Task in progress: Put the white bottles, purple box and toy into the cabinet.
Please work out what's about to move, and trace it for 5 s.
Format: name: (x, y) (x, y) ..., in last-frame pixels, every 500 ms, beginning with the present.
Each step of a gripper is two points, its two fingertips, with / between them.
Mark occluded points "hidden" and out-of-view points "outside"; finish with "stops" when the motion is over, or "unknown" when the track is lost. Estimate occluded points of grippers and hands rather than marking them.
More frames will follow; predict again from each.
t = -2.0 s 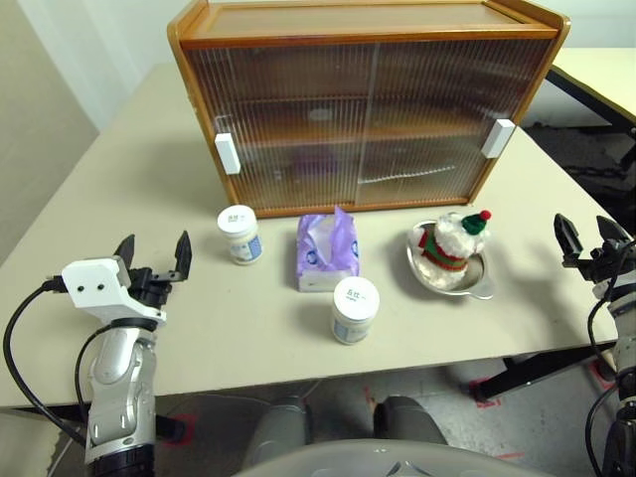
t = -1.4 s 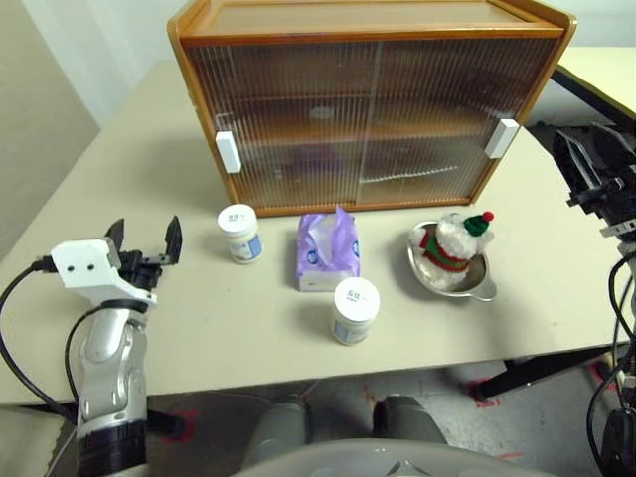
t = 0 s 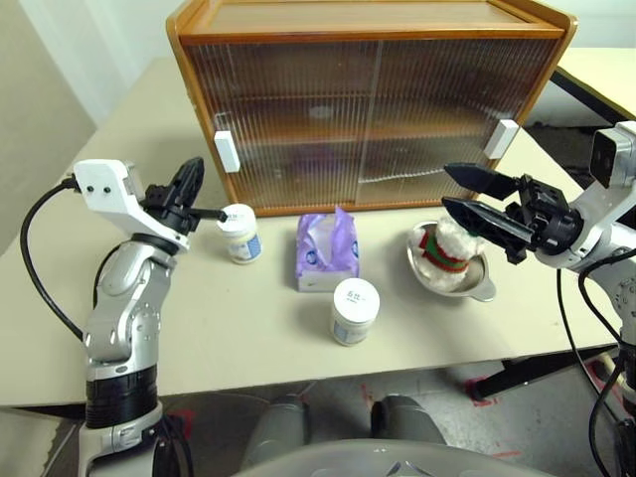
ribbed glass sliding door with white handle: (290, 123) (290, 123) (292, 123) (343, 122) (371, 119) (365, 120) (360, 120) (374, 119) (401, 116) (400, 117) (417, 119)
white bottle with blue label: (240, 235) (240, 235) (240, 235) (239, 235) (233, 237) (229, 239) (226, 241) (224, 241) (217, 243) (217, 243) (228, 239)
white bottle with blue label: (354, 311) (354, 311) (354, 311) (354, 311) (349, 311) (345, 312) (342, 312) (342, 312) (339, 312) (339, 312) (346, 312)
purple tissue pack: (328, 252) (328, 252) (328, 252) (327, 252) (321, 253) (317, 254) (314, 254) (314, 254) (309, 255) (309, 255) (319, 254)
left gripper: (196, 158)/(202, 158) (205, 154)/(211, 154) (215, 149)/(220, 149) (263, 143)/(268, 145) (288, 143)/(293, 145) (275, 142)/(281, 143) (272, 146)/(278, 147) (293, 149)/(299, 150) (319, 139)/(325, 141) (259, 147)/(268, 150) (185, 173)/(220, 193)
right gripper: (441, 199)/(443, 167) (443, 198)/(447, 166) (445, 197)/(449, 166) (445, 195)/(450, 165) (446, 193)/(453, 164) (450, 193)/(456, 163) (452, 192)/(458, 161) (452, 196)/(459, 166) (458, 196)/(467, 166) (450, 192)/(456, 163) (435, 189)/(438, 161)

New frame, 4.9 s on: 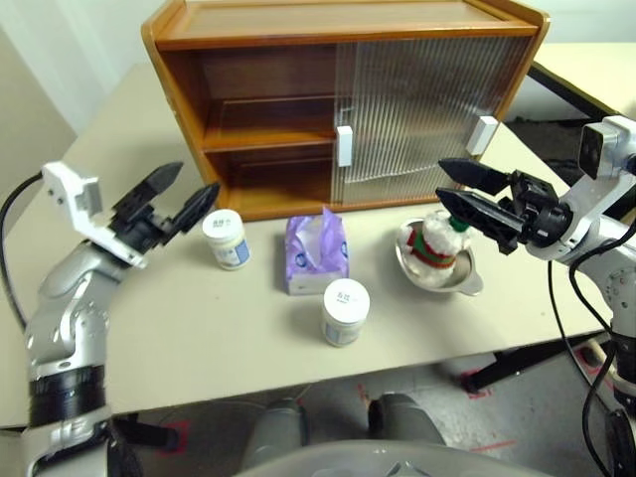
ribbed glass sliding door with white handle: (414, 119) (428, 119) (432, 119) (429, 119) (422, 118) (414, 117) stops
white bottle with blue label: (227, 240) (235, 235) (238, 234) (238, 234) (232, 235) (230, 231) (244, 204) (257, 186) (263, 177) (268, 173) (271, 172)
left gripper: (183, 163)/(219, 183) (195, 211)/(226, 235) (207, 228)/(237, 254) (216, 227)/(246, 252) (221, 222)/(251, 245) (221, 223)/(251, 240) (236, 199)/(265, 213) (246, 183)/(276, 192) (249, 174)/(279, 181) (252, 169)/(283, 174) (250, 169)/(287, 175)
right gripper: (435, 190)/(438, 162) (434, 188)/(436, 159) (435, 186)/(438, 158) (440, 184)/(443, 155) stops

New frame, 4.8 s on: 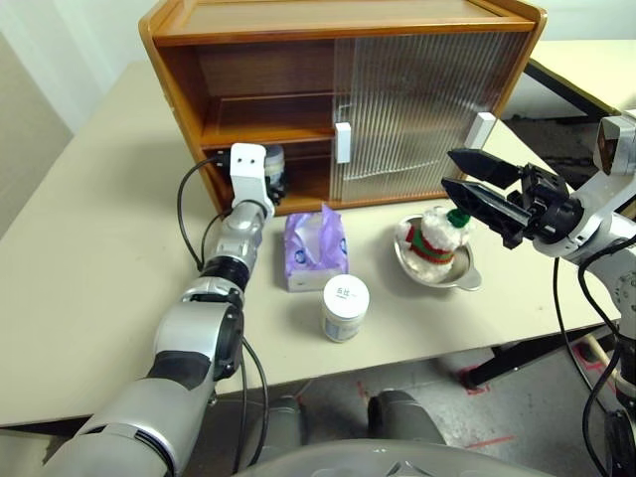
ribbed glass sliding door with white handle: (411, 116) (411, 116) (411, 116) (411, 116) (409, 116) (408, 116) (406, 115) (402, 115) stops
white bottle with blue label: (270, 172) (271, 172) (271, 172) (271, 172) (270, 172) (282, 170) (293, 168) (299, 166) (303, 165) (307, 164) (310, 164)
left gripper: (251, 167)/(287, 173) (248, 173)/(287, 178) (240, 179)/(281, 183) (232, 175)/(262, 178) (248, 164)/(254, 165) (260, 161)/(265, 162) (271, 158)/(276, 159) (271, 157)/(277, 158) (265, 156)/(270, 157) (258, 155)/(264, 156) (275, 196)/(278, 213)

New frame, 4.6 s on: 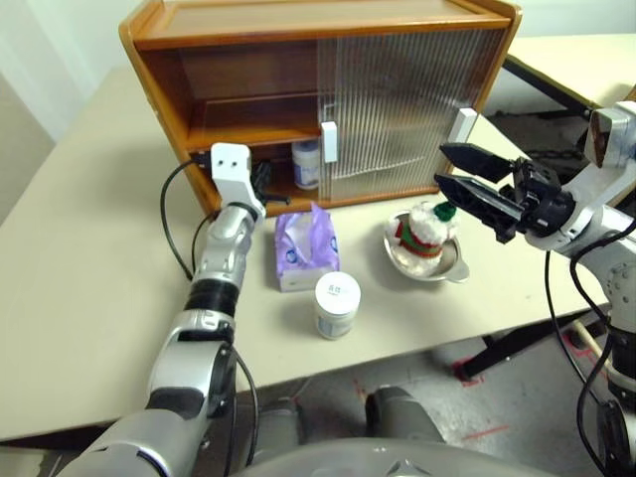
white bottle with blue label: (337, 305) (339, 305) (341, 306) (343, 306) (340, 306) (338, 306) (340, 305) (337, 281) (296, 216) (263, 184) (260, 184)
left gripper: (262, 162)/(268, 163) (278, 204)/(280, 225) (293, 246)/(292, 287) (310, 280)/(307, 337) (329, 281)/(326, 335) (335, 285)/(334, 332) (336, 288)/(335, 330) (333, 267)/(333, 309) (289, 210)/(302, 238) (253, 183)/(276, 199) (249, 184)/(275, 195)

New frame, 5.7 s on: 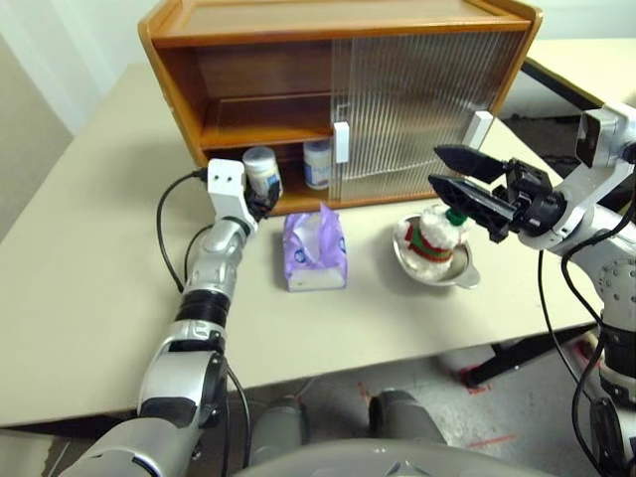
left gripper: (249, 176)/(279, 182) (246, 170)/(279, 175) (243, 167)/(283, 173) (241, 167)/(282, 172) (275, 166)/(304, 191) (288, 206)/(307, 238) (301, 245)/(310, 285) (304, 252)/(310, 277) (307, 261)/(308, 269) (305, 258)/(308, 269) (303, 252)/(310, 284)

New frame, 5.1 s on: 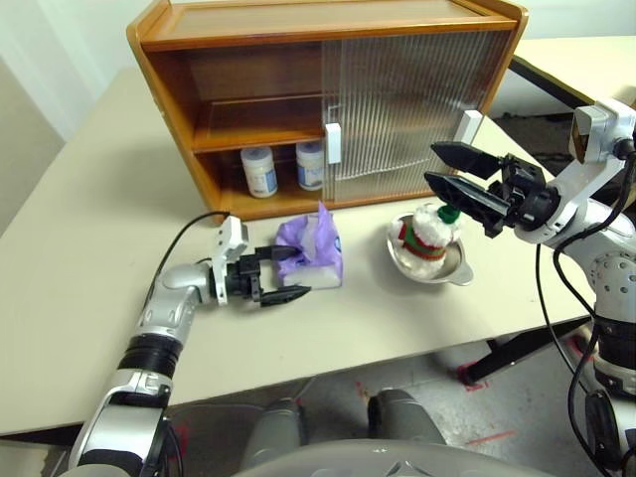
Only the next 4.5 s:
purple tissue pack: (310, 251) (313, 248) (311, 229) (292, 154) (273, 110) (259, 100) stops
left gripper: (302, 250)/(311, 288) (304, 250)/(309, 270) (302, 231)/(304, 235) (279, 149)/(283, 154) (267, 105)/(272, 110) (276, 102)/(283, 103) (270, 87)/(283, 87) (259, 91)/(293, 91) (269, 106)/(288, 107) (282, 115)/(288, 117)
right gripper: (424, 174)/(430, 145) (423, 172)/(431, 144) (421, 171)/(429, 142) (416, 171)/(423, 143) (412, 169)/(420, 140) (413, 172)/(421, 142) stops

